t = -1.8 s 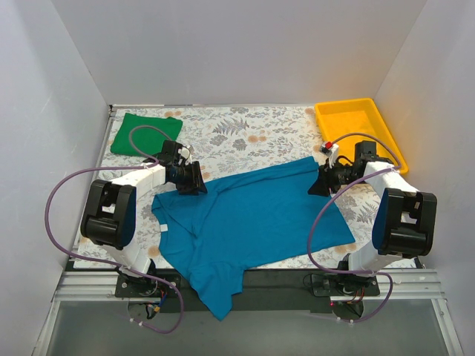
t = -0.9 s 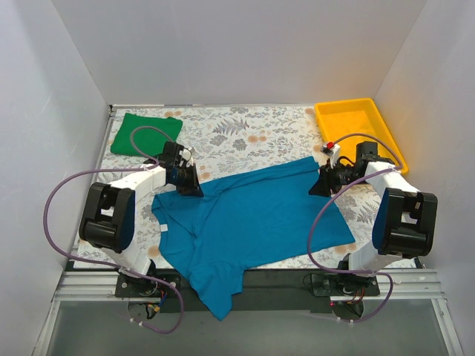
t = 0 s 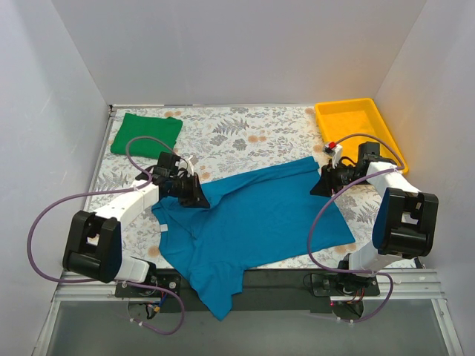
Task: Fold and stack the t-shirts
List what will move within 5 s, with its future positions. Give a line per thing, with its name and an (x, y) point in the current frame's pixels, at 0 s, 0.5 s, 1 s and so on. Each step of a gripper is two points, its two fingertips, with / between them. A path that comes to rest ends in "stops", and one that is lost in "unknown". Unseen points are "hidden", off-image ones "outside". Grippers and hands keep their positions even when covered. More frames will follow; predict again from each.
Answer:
robot's left gripper: (209, 206)/(211, 206) (213, 211)/(214, 211) (215, 216)/(218, 215) (210, 202)/(221, 201) (199, 207)/(211, 206) (199, 207)/(211, 205) (199, 207)/(212, 205) (200, 208)/(212, 206) (214, 194)/(226, 194) (236, 193)/(246, 195) (237, 190)/(242, 191)
robot's right gripper: (310, 192)/(315, 187) (311, 192)/(316, 187) (311, 192)/(316, 187) (311, 191)/(316, 186) (313, 158)/(319, 152) (314, 162)/(321, 158) (313, 165)/(319, 161) (317, 164)/(317, 164) stops

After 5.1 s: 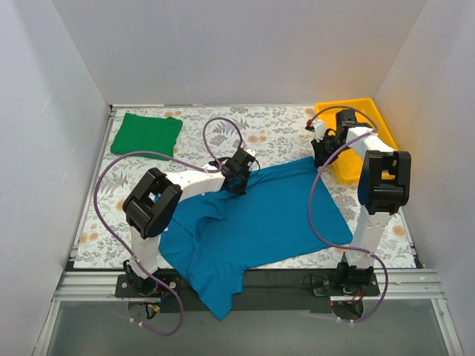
robot's left gripper: (238, 190)/(241, 191) (239, 192)/(240, 193) (238, 192)/(239, 193) (233, 187)/(243, 190) (205, 210)/(217, 207) (187, 245)/(197, 237) (189, 246)/(198, 239) (191, 243)/(200, 236) (192, 241)/(201, 235) (197, 236)/(200, 234) (201, 234)/(203, 233)
robot's right gripper: (316, 165)/(316, 165) (316, 165)/(316, 165) (318, 166)/(318, 166) (317, 169)/(322, 164) (284, 187)/(286, 179) (232, 218)/(229, 208) (227, 225)/(225, 215) (224, 224)/(222, 216) (222, 219)/(222, 219) (224, 217)/(224, 217) (228, 214)/(228, 214)

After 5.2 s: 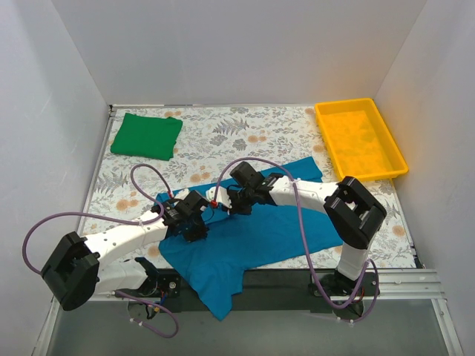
blue t-shirt: (249, 225) (249, 225) (249, 225) (249, 225) (249, 225) (249, 225) (249, 225) (249, 225) (249, 225) (248, 223) (244, 216)
robot's left gripper: (204, 236)/(206, 235) (205, 240)/(206, 239) (204, 240)/(206, 239) (206, 239)/(207, 239) (201, 243)/(211, 240) (174, 199)/(190, 186) (156, 197)/(161, 190) (159, 199)/(163, 193) (163, 200)/(165, 195) (160, 195)/(161, 194) (154, 191)/(155, 189)
robot's right gripper: (230, 213)/(230, 213) (234, 212)/(234, 212) (235, 211)/(235, 211) (235, 210)/(235, 210) (238, 213)/(237, 205) (276, 175)/(281, 164) (300, 159)/(308, 154) (306, 157)/(315, 153) (307, 161)/(316, 157) (308, 158)/(313, 156) (305, 154)/(305, 154)

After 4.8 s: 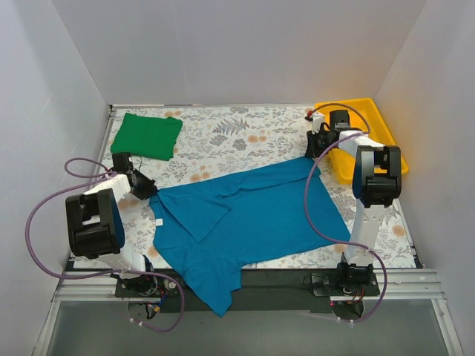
blue t-shirt: (246, 221) (240, 206) (239, 197) stops
robot's left gripper: (156, 192)/(157, 191) (149, 182)/(150, 181) (141, 173)/(149, 163) (161, 181)/(171, 168) (206, 228)/(219, 223) (206, 263)/(220, 264) (217, 277)/(229, 281) (219, 280)/(228, 284) (220, 280)/(222, 281) (226, 265)/(228, 266) (223, 259)/(225, 259)
robot's right gripper: (306, 155)/(306, 155) (302, 138)/(302, 138) (291, 127)/(300, 121) (266, 232)/(256, 207) (292, 220)/(293, 195) (293, 220)/(294, 196) (293, 220)/(295, 197) (294, 220)/(295, 197) (295, 219)/(297, 197) (313, 211)/(321, 197) (330, 211)/(334, 194)

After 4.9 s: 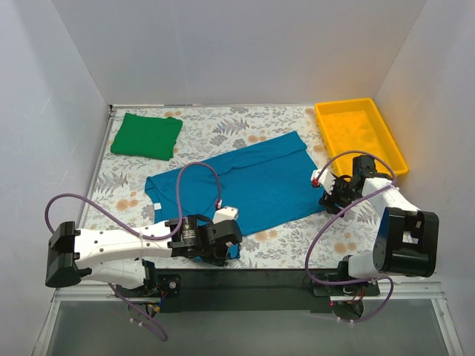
blue t-shirt: (239, 195) (239, 195) (239, 192) (238, 188) (238, 186) (237, 184) stops
robot's left gripper: (223, 260)/(225, 260) (221, 258)/(223, 258) (214, 244)/(216, 245) (206, 227)/(208, 227) (203, 214)/(205, 214) (196, 204)/(198, 204) (191, 194)/(193, 194) (190, 191)/(192, 191) (190, 188)/(192, 188) (190, 183)/(192, 183) (186, 178)/(188, 178)
robot's right gripper: (327, 212)/(332, 195) (334, 206)/(334, 197) (330, 198)/(330, 198) (326, 175)/(326, 175) (322, 170)/(322, 170) (323, 167)/(323, 167) (324, 166)/(324, 166) (323, 164)/(323, 164) (318, 163)/(318, 163) (314, 159)/(316, 155) (303, 165)/(306, 159)

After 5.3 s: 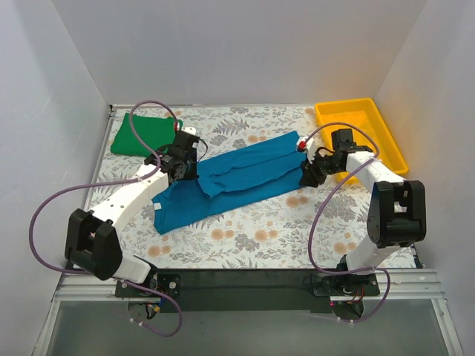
robot's left gripper: (188, 174)/(190, 174) (191, 168)/(193, 168) (181, 161)/(198, 161) (151, 167)/(174, 158) (151, 182)/(172, 173) (150, 183)/(172, 175) (151, 183)/(173, 175) (154, 184)/(175, 175) (164, 183)/(183, 174) (183, 183)/(193, 177) (174, 217)/(183, 199)
robot's right gripper: (299, 183)/(302, 178) (305, 178)/(308, 173) (301, 180)/(304, 174) (239, 200)/(238, 190) (208, 195)/(208, 185) (209, 191)/(209, 188) (206, 178)/(206, 178) (208, 175)/(208, 175) (221, 172)/(223, 168) (228, 174)/(234, 161) (252, 204)/(252, 188)

